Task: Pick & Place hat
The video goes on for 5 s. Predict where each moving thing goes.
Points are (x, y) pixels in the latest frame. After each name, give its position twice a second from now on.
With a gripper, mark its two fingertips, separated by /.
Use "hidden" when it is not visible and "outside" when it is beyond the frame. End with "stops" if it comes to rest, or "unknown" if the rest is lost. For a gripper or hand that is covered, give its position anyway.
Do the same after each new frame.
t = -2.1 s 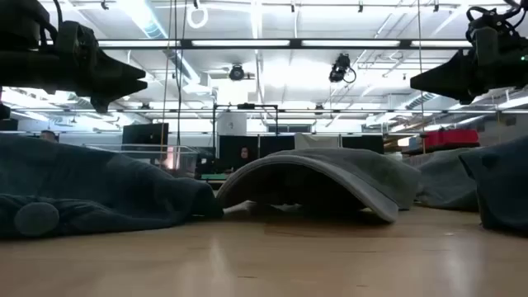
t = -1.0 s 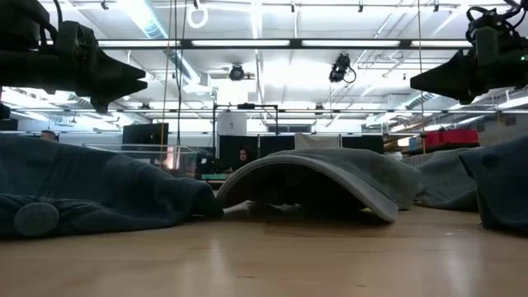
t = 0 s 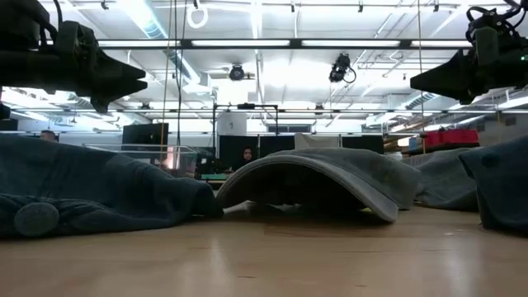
robot's left gripper: (146, 86)/(144, 76) (146, 86)/(144, 76) (146, 86)/(144, 76) (146, 86)/(144, 76) (146, 86)/(144, 76) (146, 86)/(144, 76) (146, 87)/(144, 77) (146, 92)/(146, 84) (147, 61)/(146, 53) (163, 75)/(163, 70) (164, 77)/(165, 73)
robot's right gripper: (410, 81)/(410, 84) (410, 81)/(410, 84) (410, 81)/(410, 84) (410, 81)/(410, 84) (410, 81)/(410, 84) (410, 81)/(410, 84) (410, 81)/(410, 84) (410, 81)/(410, 84) (410, 81)/(410, 84) (410, 80)/(410, 84) (412, 54)/(412, 63)

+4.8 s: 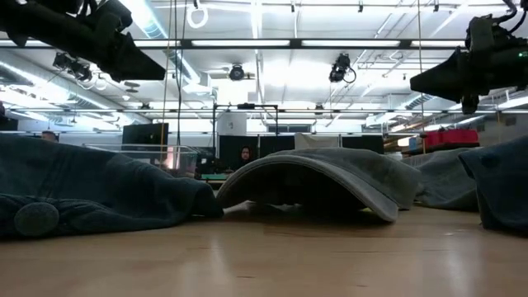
gray baseball cap: (441, 179) (441, 179) (441, 179) (441, 180) (441, 181) (381, 99) (417, 111) (412, 135) (408, 159) (408, 167) (407, 175)
robot's right gripper: (410, 81)/(411, 86) (406, 28)/(405, 46) (399, 73)/(408, 87) (450, 153)/(463, 151) (458, 170)/(460, 169) (377, 87)/(377, 87) (408, 90)/(408, 90) (404, 141)/(404, 141) (402, 145)/(403, 145) (390, 141)/(398, 140) (353, 108)/(359, 115)

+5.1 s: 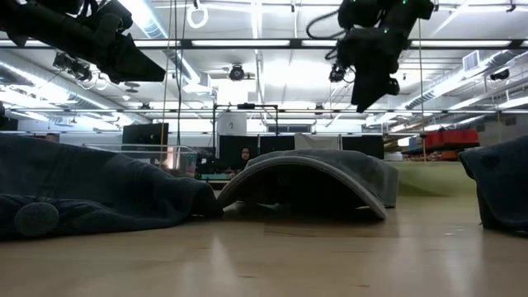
gray baseball cap: (312, 183) (312, 183) (312, 183) (319, 186) (360, 181) (376, 144) (392, 117) (405, 128) (409, 150) (404, 154) (402, 163)
robot's right gripper: (353, 103)/(357, 111) (350, 81)/(346, 93) (340, 109)/(333, 121) (355, 179)/(346, 186) (390, 190)/(389, 190) (391, 92)/(391, 92) (391, 83)/(391, 83) (415, 105)/(415, 105) (407, 140)/(403, 140) (389, 127)/(384, 126) (395, 122)/(390, 120)

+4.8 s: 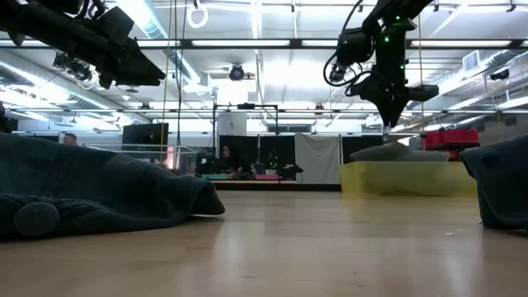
dark teal baseball cap: (87, 190) (87, 190) (87, 190) (87, 190) (87, 190) (87, 190) (87, 190) (87, 190) (87, 190) (92, 190) (101, 169)
robot's left gripper: (160, 83)/(164, 77) (160, 83)/(164, 77) (160, 83)/(164, 77) (160, 83)/(164, 79) (161, 81)/(165, 76) (167, 46)/(163, 33) (130, 101)/(117, 79) (122, 143)/(103, 121) (126, 146)/(99, 127) (126, 166)/(100, 153) (142, 164)/(141, 164)
robot's right gripper: (392, 127)/(387, 126) (393, 126)/(391, 125) (358, 123)/(358, 123) (392, 165)/(392, 165) (395, 145)/(395, 145) (347, 67)/(347, 67) (344, 91)/(344, 91) (339, 89)/(339, 89) (338, 87)/(338, 87) stops

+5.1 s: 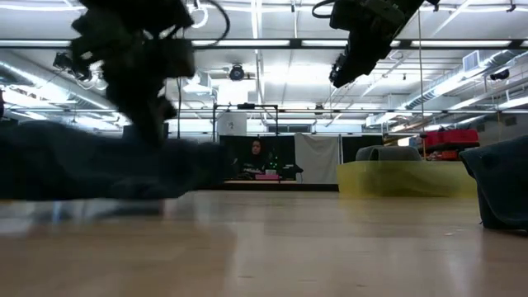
dark teal baseball cap: (103, 165) (185, 82) (160, 111) (153, 113) (153, 133) (138, 130) (143, 152) (139, 169) stops
robot's left gripper: (160, 145)/(160, 145) (188, 63)/(188, 63) (165, 93)/(165, 93) (156, 97)/(157, 97) (153, 119)/(153, 119) (145, 112)/(145, 112) (153, 128)/(154, 128) (149, 127)/(154, 130) (161, 105)/(167, 107) (178, 95)/(183, 97) (177, 96)/(181, 98)
robot's right gripper: (335, 85)/(335, 85) (335, 85)/(335, 85) (335, 85)/(335, 85) (334, 84)/(334, 84) (333, 83)/(333, 84) (333, 83)/(333, 84) (333, 83)/(333, 84) (333, 83)/(333, 84) (333, 83)/(333, 84) (388, 78)/(390, 93) outside

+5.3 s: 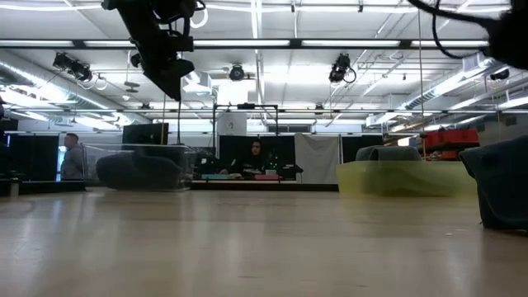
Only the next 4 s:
navy blue baseball cap: (505, 185) (516, 186) (515, 186) (509, 184) (464, 143) (334, 107) (288, 100) (274, 94) (258, 94)
robot's left gripper: (174, 97)/(179, 99) (174, 97)/(179, 99) (174, 97)/(179, 99) (174, 97)/(179, 99) (179, 97)/(183, 99) (204, 88)/(205, 86) (221, 71)/(223, 65) (228, 57)/(230, 47) (228, 55)/(229, 49)
robot's right gripper: outside outside outside outside outside (324, 98)/(324, 98) (289, 89)/(289, 89) (280, 83)/(280, 83) (272, 78)/(272, 78)

